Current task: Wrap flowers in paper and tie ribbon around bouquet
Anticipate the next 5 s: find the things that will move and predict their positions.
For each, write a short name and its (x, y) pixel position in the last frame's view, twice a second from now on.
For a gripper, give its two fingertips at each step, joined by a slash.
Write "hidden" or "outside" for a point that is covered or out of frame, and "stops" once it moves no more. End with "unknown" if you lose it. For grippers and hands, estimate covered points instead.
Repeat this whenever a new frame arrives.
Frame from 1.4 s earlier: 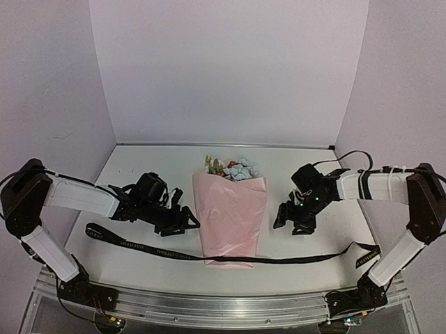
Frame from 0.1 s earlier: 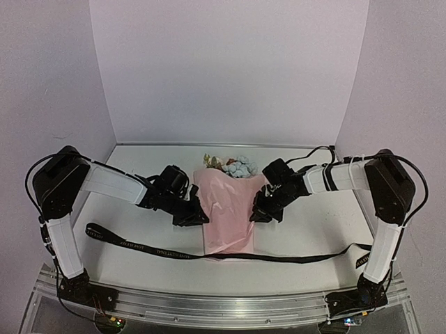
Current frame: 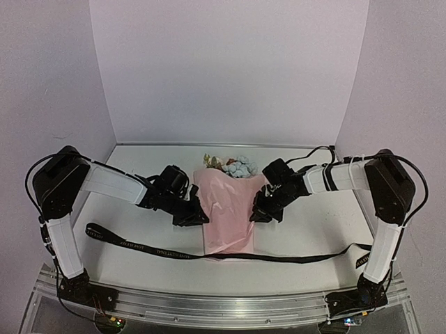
pink paper-wrapped bouquet: (229, 206) (229, 215) (230, 224) (231, 232) stops
left gripper: (208, 223)/(209, 220) (207, 231)/(208, 228) (206, 240)/(206, 237) (204, 248)/(205, 246) (161, 237)/(170, 226) (109, 234)/(122, 224) (91, 235)/(100, 230) (87, 234)/(94, 230) (85, 231)/(90, 228) (87, 225)/(93, 220) (90, 219)/(96, 212)
right gripper: (250, 220)/(255, 222) (252, 229)/(257, 231) (255, 238)/(259, 240) (257, 246)/(261, 248) (267, 242)/(287, 248) (290, 241)/(315, 250) (303, 245)/(327, 254) (306, 247)/(331, 255) (312, 247)/(336, 255) (323, 244)/(345, 254) (334, 242)/(355, 253)

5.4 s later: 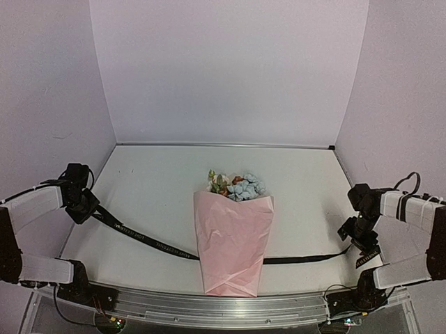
black printed ribbon: (230, 260) (230, 260) (231, 242) (238, 231) (260, 230) (267, 230) (267, 230) (266, 231) (264, 233) (261, 238) (260, 238)
left gripper: (91, 214)/(98, 207) (91, 214)/(98, 207) (94, 208)/(99, 203) (120, 194)/(124, 190) (231, 177)/(233, 173) (296, 245)/(299, 240) (299, 252)/(302, 247) (302, 259)/(304, 254) (306, 261)/(309, 256) (311, 245)/(314, 240) (301, 230)/(306, 222)
right gripper: (342, 240)/(362, 253) (349, 246)/(358, 253) (347, 220)/(353, 223) (341, 209)/(345, 210) (325, 204)/(329, 206) (319, 195)/(323, 197) (311, 186)/(315, 188) (303, 178)/(307, 180) (296, 170)/(301, 172) (295, 167)/(299, 170) (291, 170)/(296, 173)

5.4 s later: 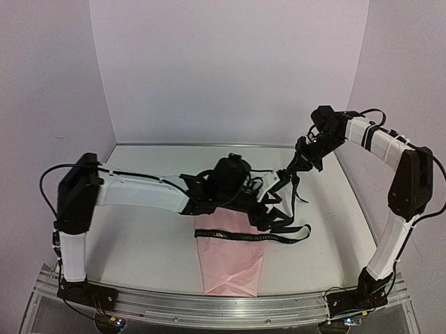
left gripper: (289, 224)/(292, 219) (243, 221)/(245, 216) (208, 220)/(210, 215) (208, 227)/(210, 222) (208, 234)/(210, 229) (208, 237)/(210, 232) (207, 237)/(210, 232) (201, 236)/(205, 231) (199, 237)/(204, 231) (208, 241)/(211, 236) (213, 238)/(217, 234)
right gripper: (288, 170)/(292, 173) (262, 210)/(265, 212) (242, 241)/(245, 243) (239, 245)/(243, 247) (237, 250)/(241, 251) (236, 252)/(241, 253) (237, 251)/(242, 253) (236, 258)/(241, 259) (239, 260)/(245, 262) (250, 255)/(256, 260) (254, 253)/(260, 257)

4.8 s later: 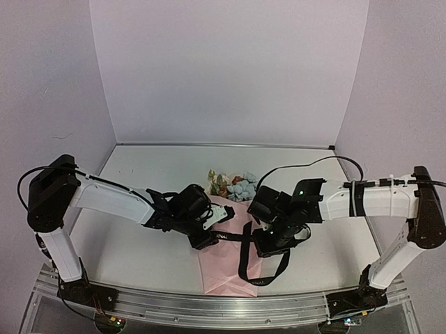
left gripper: (215, 244)/(219, 241) (212, 233)/(215, 229) (213, 229)/(216, 226) (215, 228)/(217, 225) (214, 228)/(217, 224) (215, 227)/(218, 224) (216, 225)/(219, 222) (216, 225)/(219, 221) (216, 226)/(218, 223) (216, 233)/(219, 230) (217, 242)/(219, 238)
right gripper: (257, 253)/(263, 257) (248, 248)/(255, 253) (240, 243)/(246, 247) (240, 243)/(244, 245) (255, 203)/(259, 206) (254, 185)/(257, 188) (221, 230)/(225, 233) (218, 234)/(223, 237) (228, 228)/(232, 232) (234, 226)/(240, 230) (240, 227)/(249, 231)

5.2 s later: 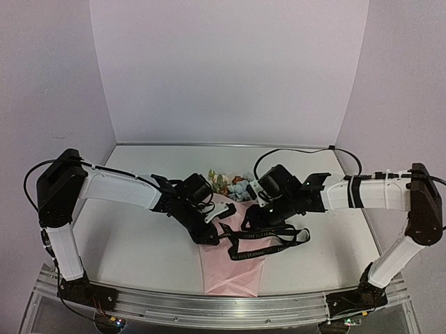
black printed ribbon: (259, 238) (259, 238) (259, 238) (259, 238) (259, 238) (257, 238) (254, 241) (252, 236) stops
left gripper: (217, 245)/(220, 241) (216, 247)/(221, 244) (205, 234)/(209, 229) (197, 223)/(201, 218) (198, 215)/(201, 211) (205, 216)/(208, 212) (213, 221)/(213, 216) (217, 215)/(219, 208) (220, 212)/(222, 208) (217, 209)/(219, 205) (209, 206)/(211, 202)
right gripper: (242, 228)/(252, 231) (236, 227)/(246, 230) (223, 224)/(231, 228) (224, 231)/(230, 233) (224, 231)/(229, 232) (217, 216)/(221, 218) (206, 205)/(210, 207) (203, 194)/(206, 197) (202, 193)/(206, 196) (231, 207)/(246, 212) (293, 232)/(307, 234)

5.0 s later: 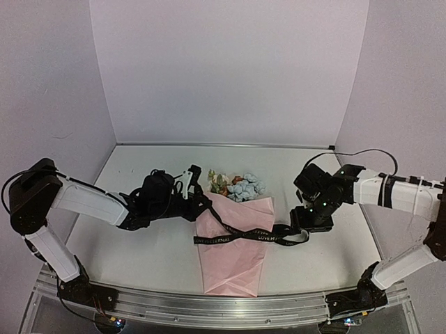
black printed ribbon: (251, 235) (249, 232) (245, 232) (237, 227) (231, 224) stops
left gripper: (210, 206)/(212, 202) (197, 202)/(200, 198) (180, 202)/(182, 198) (153, 208)/(153, 204) (134, 213)/(134, 209) (125, 218)/(127, 215) (119, 222)/(125, 216) (144, 210)/(150, 204) (188, 218)/(193, 213) (177, 227)/(190, 220) (181, 226)/(191, 219)
right gripper: (293, 231)/(307, 233) (294, 239)/(306, 239) (299, 236)/(305, 238) (307, 232)/(314, 234) (316, 230)/(323, 232) (320, 233)/(326, 234) (316, 235)/(325, 237) (305, 230)/(315, 232) (285, 227)/(297, 231) (280, 232)/(292, 236) (273, 240)/(286, 245)

